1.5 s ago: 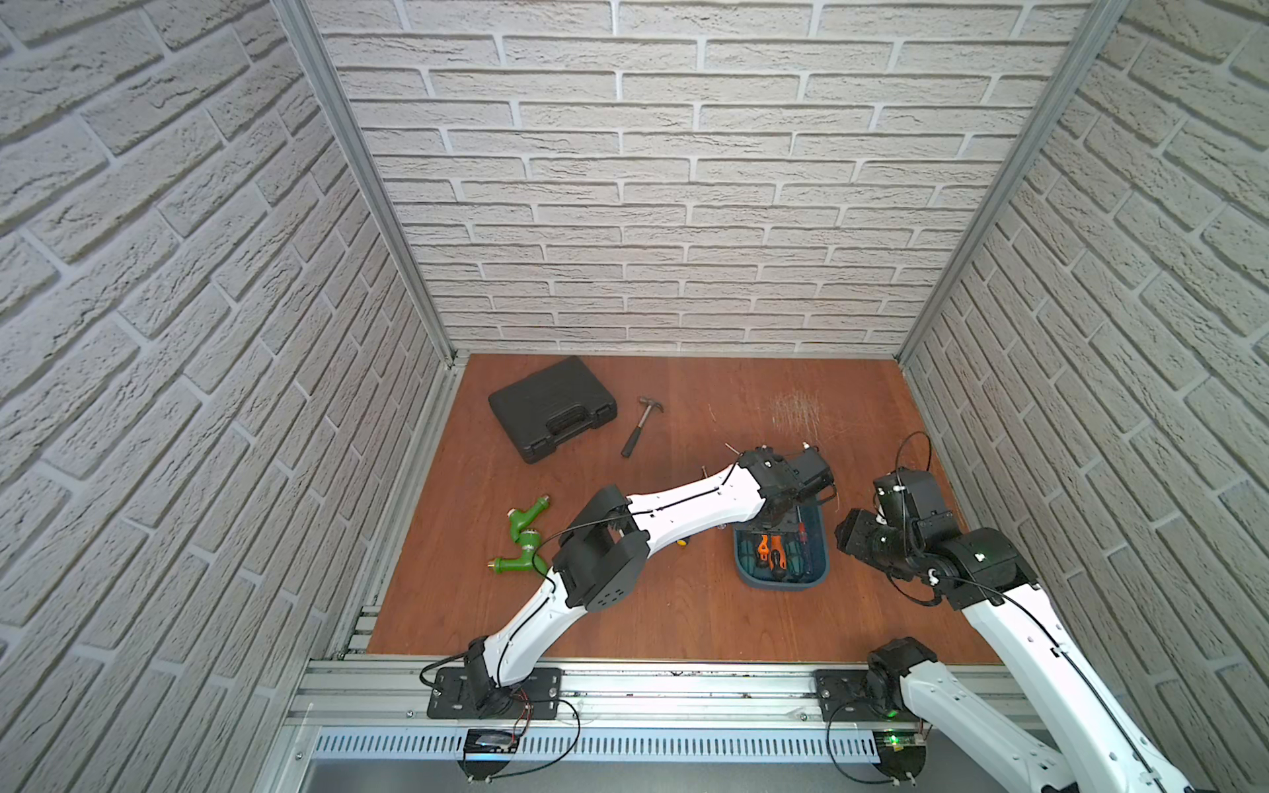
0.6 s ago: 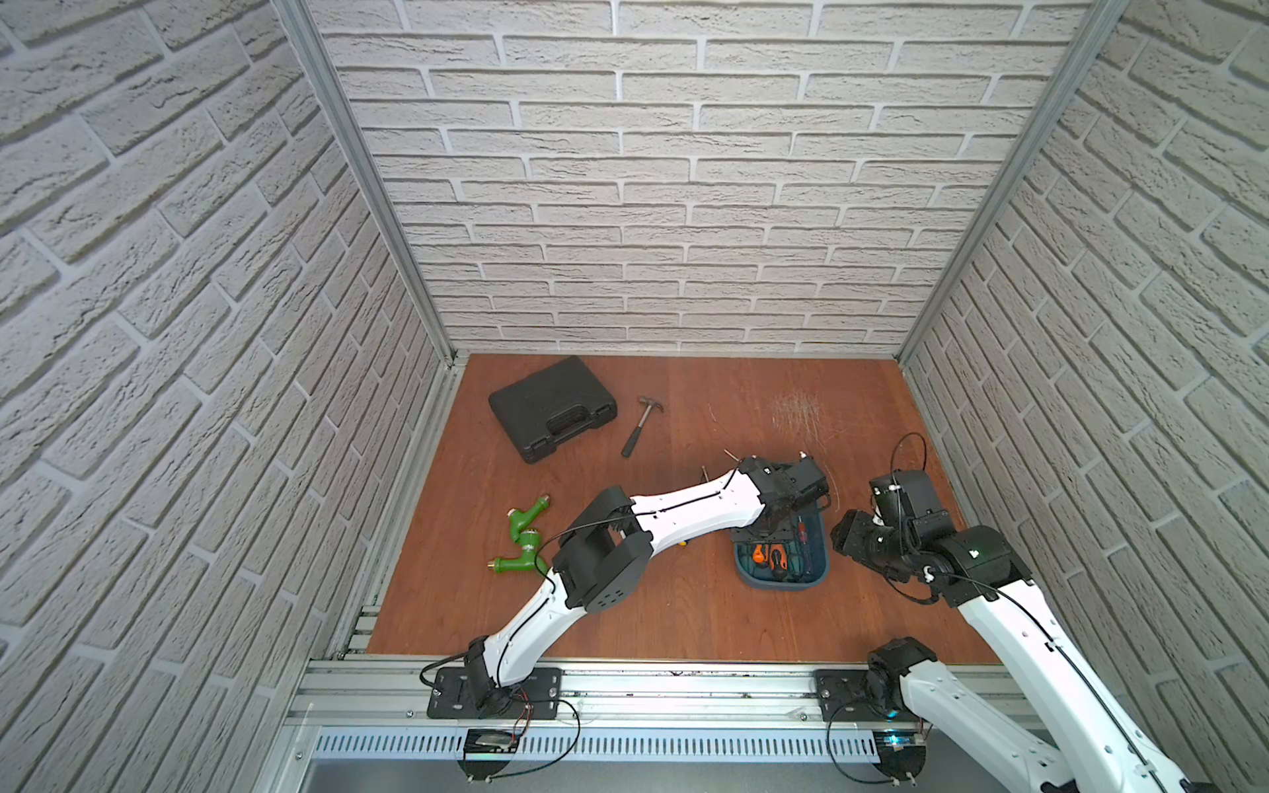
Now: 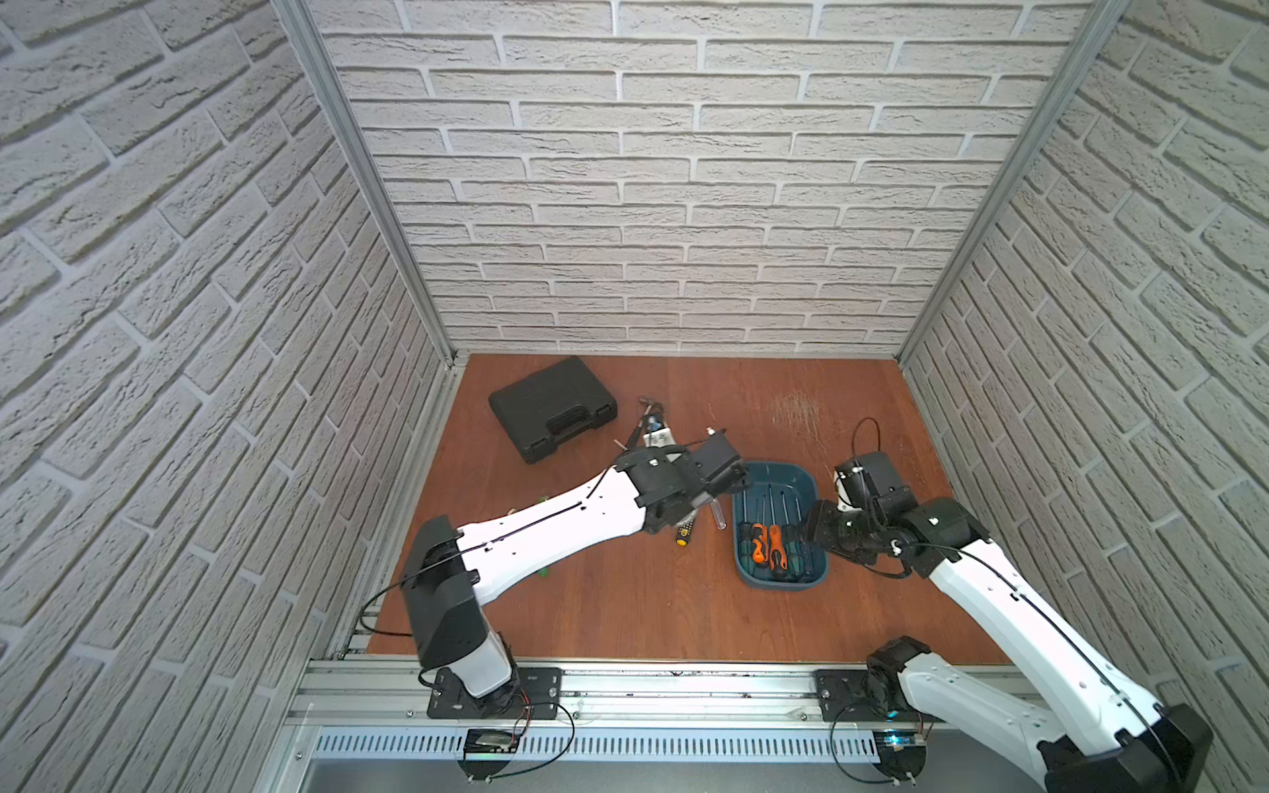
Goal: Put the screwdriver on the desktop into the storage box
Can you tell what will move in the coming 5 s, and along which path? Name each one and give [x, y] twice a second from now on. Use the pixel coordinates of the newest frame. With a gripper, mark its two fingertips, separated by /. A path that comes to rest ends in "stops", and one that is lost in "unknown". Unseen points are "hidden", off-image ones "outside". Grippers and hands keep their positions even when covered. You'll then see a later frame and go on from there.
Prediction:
black and yellow screwdriver: [690, 510] [690, 510] [690, 510] [689, 509] [685, 504] [691, 471] [776, 510] [777, 531] stops
robot's left gripper: [663, 486]/[684, 479] [578, 528]/[597, 515] [551, 546]/[575, 528] [553, 549]/[576, 530] [552, 544]/[575, 526] [548, 538]/[571, 519] [583, 526]/[607, 510] [591, 528]/[615, 512] [592, 524]/[617, 508] [662, 497]/[688, 484] [689, 504]/[711, 490]
robot's right gripper: [797, 529]/[822, 539] [710, 519]/[743, 522] [675, 525]/[704, 527] [670, 532]/[693, 533] [668, 527]/[680, 527] [683, 503]/[696, 501] [774, 540]/[788, 541] [767, 551]/[780, 552] [762, 543]/[791, 545] [800, 529]/[829, 534] [815, 541]/[845, 549]

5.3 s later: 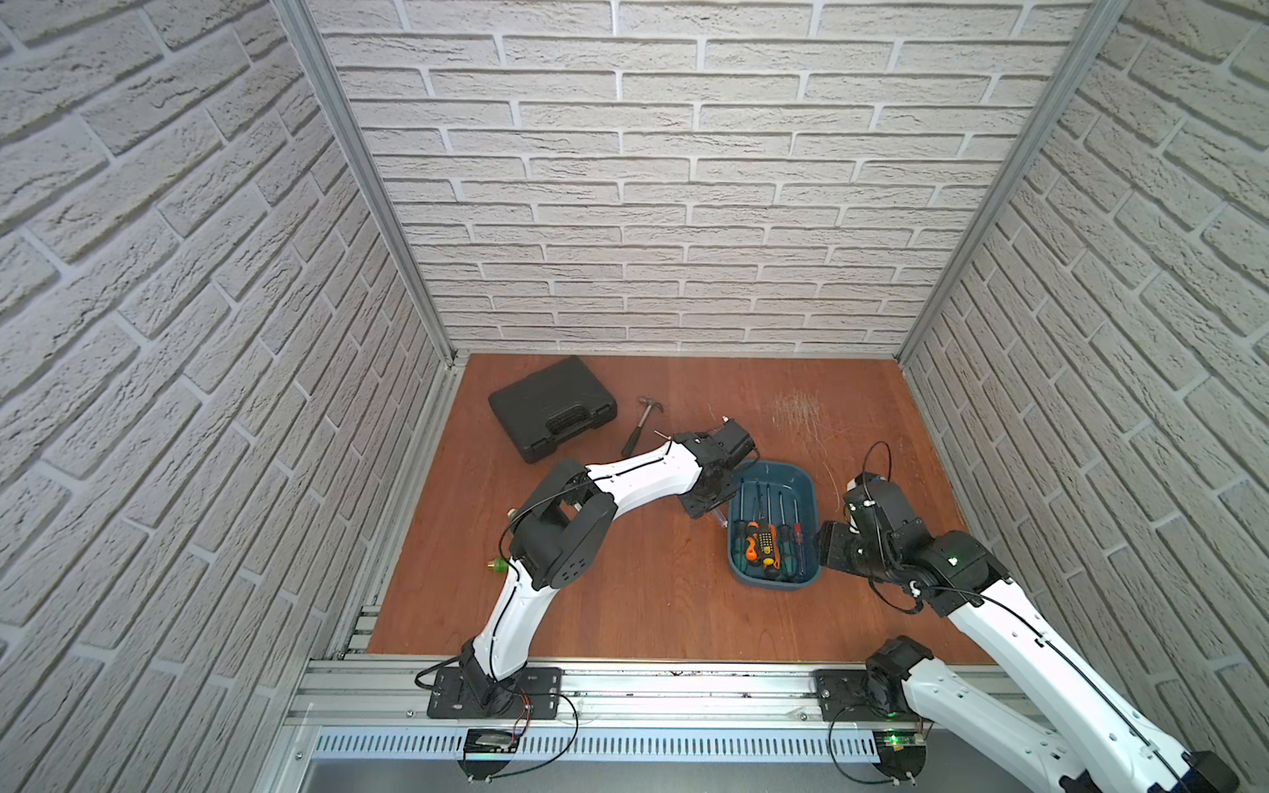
blue storage box: [773, 523] [774, 525] [775, 525] [775, 525] [775, 525] [775, 525] [775, 525] [777, 525] [775, 523] [747, 516] [710, 513]
black and yellow screwdriver: [767, 533] [768, 534] [769, 535] [769, 535] [769, 535] [769, 535] [769, 535] [769, 535] [768, 533] [742, 526] [708, 523]
clear-handled screwdriver: [708, 500] [707, 501] [702, 503] [721, 492] [767, 512] [785, 531] [784, 531] [783, 531] [781, 530] [753, 524] [718, 519]
robot's left gripper: [701, 508]/[720, 496] [710, 514]/[720, 508] [708, 516]/[715, 512] [696, 486]/[705, 484] [779, 516]/[788, 518] [783, 546]/[794, 548] [778, 536]/[796, 538] [662, 478]/[680, 473] [605, 503]/[622, 493] [596, 506]/[614, 495] [584, 508]/[602, 496]
robot's right gripper: [815, 541]/[844, 549] [816, 541]/[845, 549] [818, 540]/[847, 548] [826, 540]/[857, 550] [862, 542]/[895, 556] [865, 546]/[897, 561] [855, 546]/[886, 560] [808, 545]/[835, 554] [808, 553]/[819, 556] [790, 541]/[794, 541] [737, 529]/[746, 530]

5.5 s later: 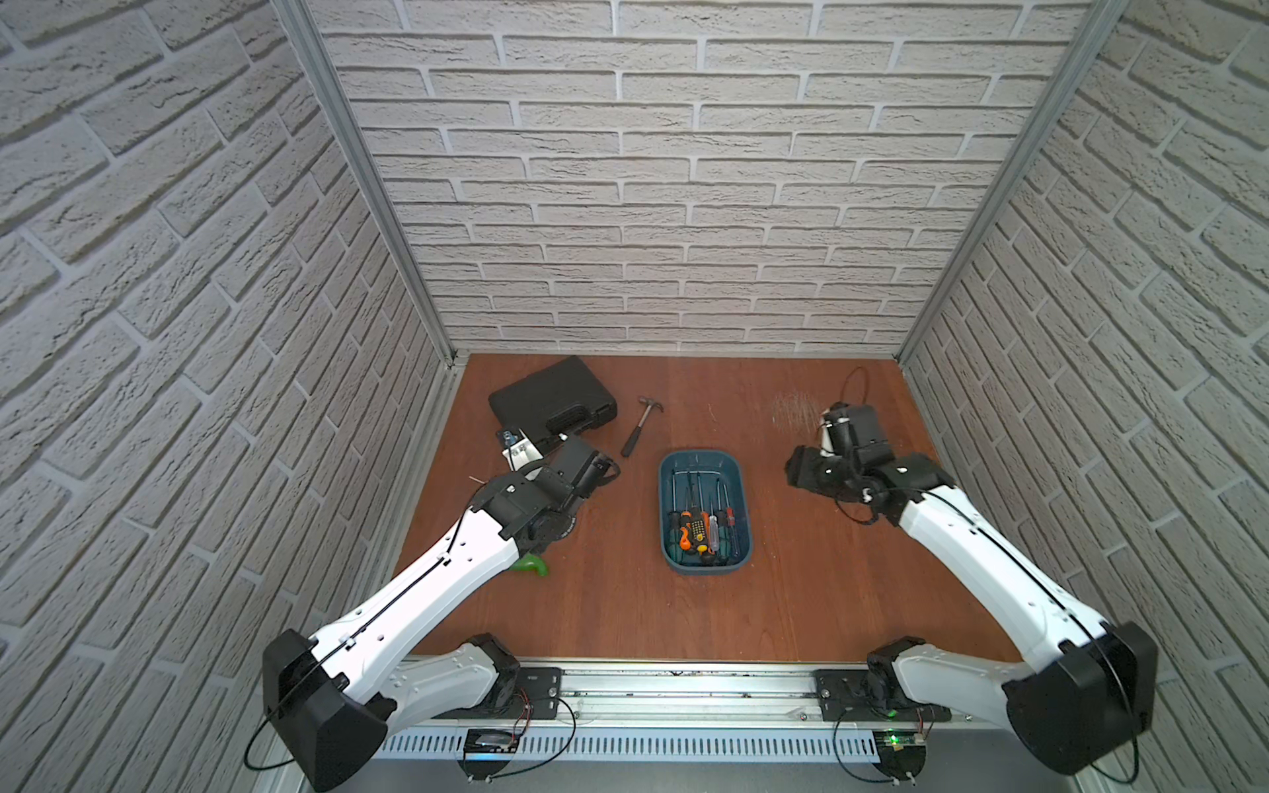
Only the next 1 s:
robot's left gripper: [533, 489]/[554, 475] [463, 465]/[508, 456] [483, 473]/[528, 472]
robot's right gripper: [785, 467]/[814, 476] [837, 470]/[868, 478] [806, 468]/[849, 468]

